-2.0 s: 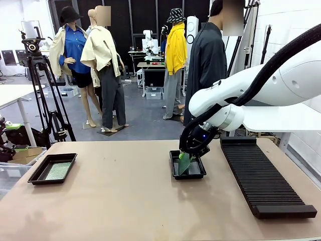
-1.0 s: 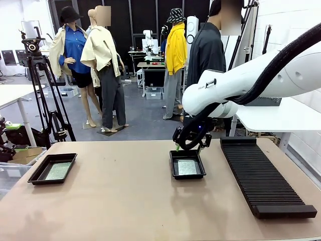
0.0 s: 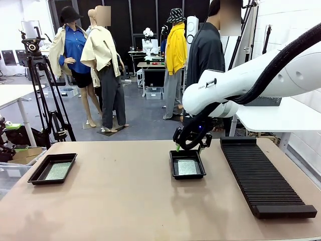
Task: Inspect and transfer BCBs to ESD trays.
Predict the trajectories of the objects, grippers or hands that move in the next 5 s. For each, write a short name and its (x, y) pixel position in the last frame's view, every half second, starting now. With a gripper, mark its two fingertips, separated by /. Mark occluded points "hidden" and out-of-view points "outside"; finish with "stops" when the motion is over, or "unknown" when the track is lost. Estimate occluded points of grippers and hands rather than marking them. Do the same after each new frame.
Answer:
robot's left gripper: (21, 127)/(27, 147) (21, 127)/(27, 147) (22, 127)/(29, 146) (44, 121)/(48, 141) (70, 124)/(70, 143) (105, 127)/(98, 144) (137, 141)/(125, 154) (162, 155)/(145, 164) (177, 158)/(159, 164) (181, 157)/(162, 163) (180, 158)/(162, 163)
robot's right gripper: (198, 154)/(178, 150) (198, 152)/(179, 148) (219, 130)/(203, 118) (239, 130)/(228, 113) (251, 133)/(245, 113) (252, 137)/(249, 117) stops

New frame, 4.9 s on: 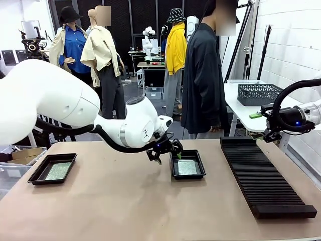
green circuit board: (187, 167) (187, 167) (187, 167) (188, 167) (189, 168) (185, 167) (178, 165) (170, 165) (154, 166) (139, 168) (127, 168)
black ESD tray: (187, 165) (187, 165) (188, 165) (189, 165) (189, 165) (185, 164) (178, 163) (169, 162) (152, 163) (136, 165) (124, 165)
robot's left gripper: (179, 157)/(161, 162) (181, 158)/(164, 163) (180, 161)/(168, 164) (177, 164)/(174, 165) (176, 164)/(175, 164) (176, 164)/(175, 164) (172, 162)/(171, 162) (157, 161)/(156, 161) (140, 161)/(140, 161) (126, 162)/(125, 162) (113, 162)/(112, 162)

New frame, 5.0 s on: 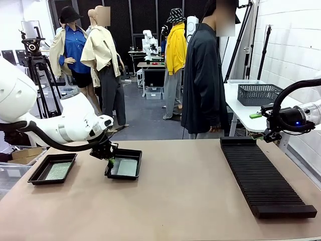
green circuit board: (127, 168) (118, 169) (108, 171) (103, 172) stops
black ESD tray: (124, 165) (114, 166) (103, 167) (99, 169) stops
robot's left gripper: (113, 162)/(112, 162) (102, 164)/(101, 164) (92, 165)/(92, 165) (88, 167)/(87, 167) (89, 167)/(84, 168) (93, 162)/(79, 164) (94, 160)/(76, 163) (95, 160)/(76, 163) (95, 160)/(76, 163) (95, 160)/(76, 163) (94, 154)/(76, 159)

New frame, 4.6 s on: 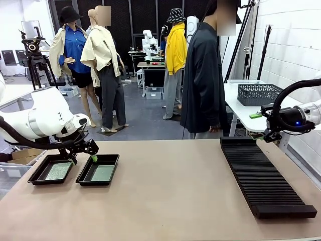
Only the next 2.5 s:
robot's left gripper: (95, 160)/(76, 163) (92, 150)/(75, 157) (69, 134)/(55, 147) (56, 126)/(52, 144) (52, 130)/(51, 149) (52, 130)/(51, 149)

